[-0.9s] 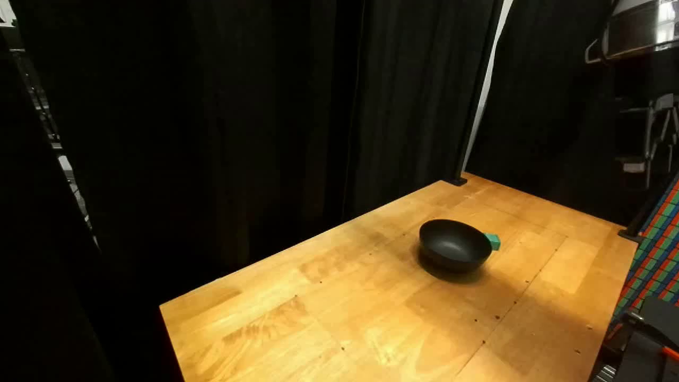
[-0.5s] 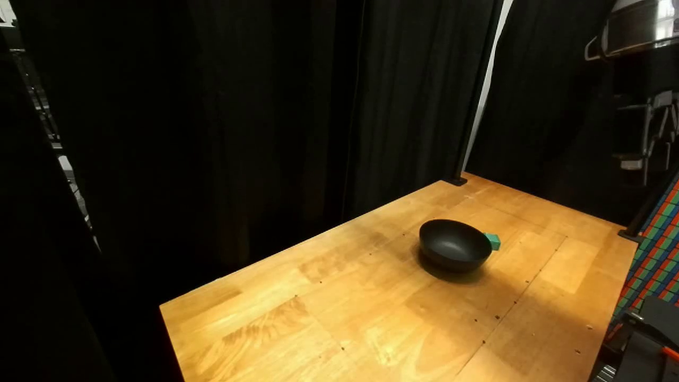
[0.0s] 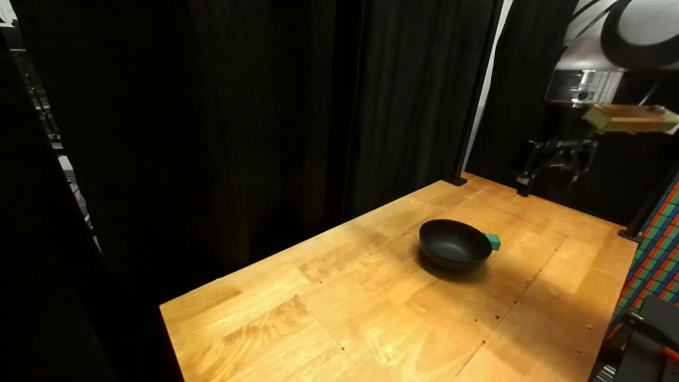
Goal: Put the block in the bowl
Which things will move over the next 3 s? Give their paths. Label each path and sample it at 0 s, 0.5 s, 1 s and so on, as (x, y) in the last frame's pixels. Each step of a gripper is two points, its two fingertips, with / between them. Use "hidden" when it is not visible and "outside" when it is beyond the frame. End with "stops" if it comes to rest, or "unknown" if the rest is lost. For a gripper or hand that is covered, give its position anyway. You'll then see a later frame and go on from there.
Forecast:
green block: (491, 242) (491, 242) (491, 242) (492, 242) (499, 240) (496, 221) (448, 238)
gripper: (560, 193)/(524, 196) (521, 216)/(485, 212) (514, 226)/(480, 223) (513, 241)/(482, 238) (508, 242)/(492, 241) (510, 222)/(492, 220) (497, 227)/(470, 221)

